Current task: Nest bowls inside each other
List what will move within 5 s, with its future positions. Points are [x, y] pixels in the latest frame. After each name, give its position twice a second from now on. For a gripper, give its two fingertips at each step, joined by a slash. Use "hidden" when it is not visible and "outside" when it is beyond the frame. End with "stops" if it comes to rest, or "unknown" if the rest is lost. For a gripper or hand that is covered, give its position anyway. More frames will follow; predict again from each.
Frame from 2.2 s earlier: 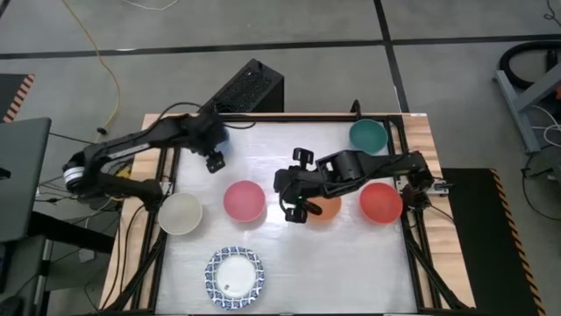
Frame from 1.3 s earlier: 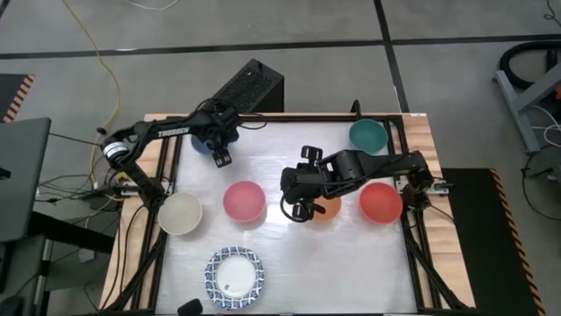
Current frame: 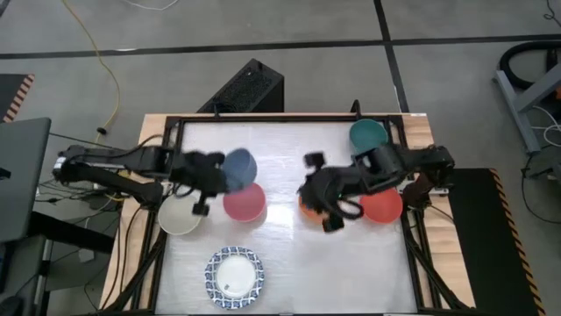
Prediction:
blue bowl: [237, 170] [238, 211] [245, 230] [246, 234] [246, 237] [247, 234] [248, 228] [246, 219] [238, 241] [232, 259] [232, 271]
robot's left gripper: [230, 192]/[230, 192] [226, 231]/[226, 231] [232, 249]/[232, 249] [234, 253]/[234, 253] [233, 254]/[233, 254] [233, 253]/[233, 253] [241, 240]/[237, 245] [225, 224]/[218, 237] [195, 213]/[191, 230] [187, 208]/[184, 226] [187, 208]/[184, 226]
robot's right gripper: [299, 203]/[296, 191] [272, 232]/[265, 224] [268, 252]/[260, 244] [269, 254]/[261, 247] [268, 252]/[262, 247] [267, 244]/[267, 244] [265, 240]/[265, 239] [264, 238]/[264, 237] [257, 265]/[257, 265] [253, 277]/[253, 277] [253, 286]/[253, 286]

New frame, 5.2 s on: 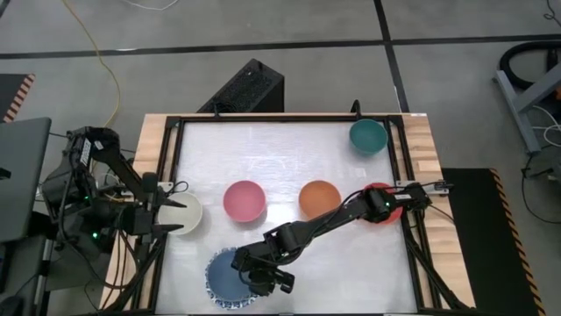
robot's left gripper: [187, 208]/[184, 225] [187, 207]/[184, 224] [187, 206]/[184, 224] [187, 207]/[184, 224] [184, 200]/[183, 217] [189, 205]/[190, 222] [188, 202]/[192, 216] [191, 213]/[195, 224] [191, 217]/[195, 228] [196, 221]/[199, 233] [195, 223]/[198, 235]
robot's right gripper: [253, 288]/[253, 288] [256, 287]/[255, 287] [256, 285]/[254, 283] [252, 283]/[248, 280] [249, 275]/[246, 272] [253, 228]/[251, 224] [265, 221]/[263, 217] [269, 213]/[267, 209] stops

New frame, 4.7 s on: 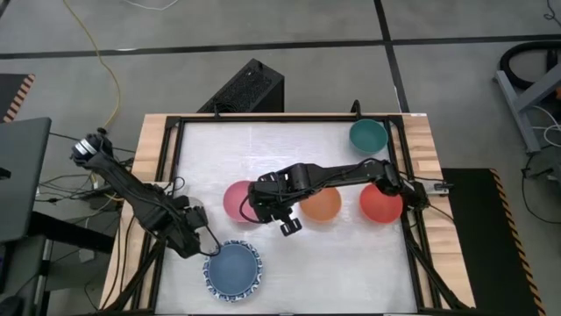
white bowl: [183, 216] [184, 215] [199, 214] [212, 215] [220, 226] [228, 238] [231, 243] [231, 244] [232, 244] [236, 245] [236, 236]
robot's left gripper: [196, 221]/[199, 233] [196, 223]/[197, 232] [197, 225]/[197, 225] [206, 240]/[206, 240] [213, 257]/[213, 257] [211, 261]/[211, 261] [210, 255]/[210, 255] [210, 255]/[210, 255] [212, 256]/[212, 256] [219, 253]/[217, 254] [228, 238]/[219, 247]
robot's right gripper: [272, 213]/[270, 209] [273, 214]/[271, 210] [276, 220]/[275, 216] [281, 233]/[278, 229] [271, 249]/[268, 245] [264, 257]/[257, 252] [260, 258]/[247, 247] [257, 258]/[244, 247] [256, 257]/[245, 249] [258, 254]/[257, 254] [255, 248]/[255, 247]

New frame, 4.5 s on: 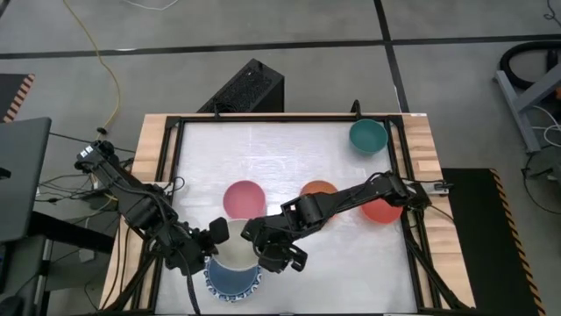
white bowl: [236, 245] [236, 236] [236, 226] [234, 244] [232, 261] [232, 266] stops
robot's left gripper: [219, 253]/[217, 254] [228, 238]/[219, 247] [201, 195]/[200, 209] [185, 176]/[188, 191] [189, 182]/[191, 195] [189, 175]/[190, 188] stops
robot's right gripper: [258, 254]/[257, 254] [255, 248]/[255, 247] [254, 247]/[254, 247] [253, 268]/[252, 267] [250, 274]/[249, 274] [253, 279]/[253, 279] [252, 279]/[251, 279] [255, 283]/[254, 283] [252, 280]/[250, 279] [252, 282]/[248, 279] [251, 283]/[244, 279]

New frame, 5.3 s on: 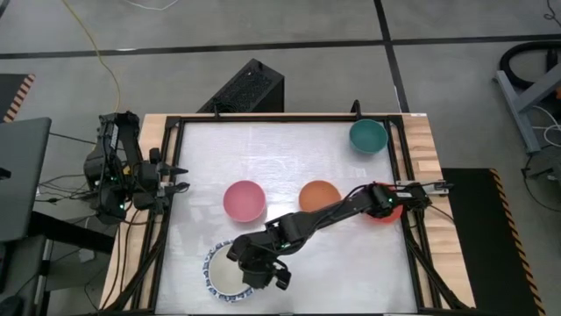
pink bowl: [245, 201] [245, 201] [245, 201] [245, 201] [245, 201] [244, 201] [243, 202] [243, 202] [246, 203] [251, 205] [266, 199]
robot's right gripper: [250, 287]/[243, 283] [250, 267]/[247, 264] [251, 189]/[252, 185] [264, 172]/[267, 164] [256, 179]/[259, 169] [257, 181]/[260, 171] [258, 178]/[262, 168] [254, 186]/[257, 177] [260, 191]/[263, 183] [260, 188]/[260, 187] [273, 180]/[273, 180]

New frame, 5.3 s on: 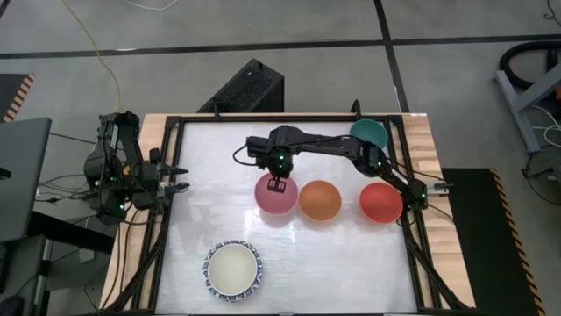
pink bowl: [276, 193] [277, 196] [274, 208] [267, 223] [259, 239] [251, 255] [246, 259] [243, 256] [242, 258] [241, 262] [239, 265]
robot's right gripper: [283, 177]/[283, 176] [282, 178]/[282, 177] [280, 188]/[280, 188] [269, 210]/[269, 209] [259, 223]/[260, 223] [250, 234]/[250, 233] [244, 239]/[244, 238] [241, 234]/[241, 233] [239, 235]/[239, 235] [240, 236]/[240, 236] [240, 243]/[239, 237]

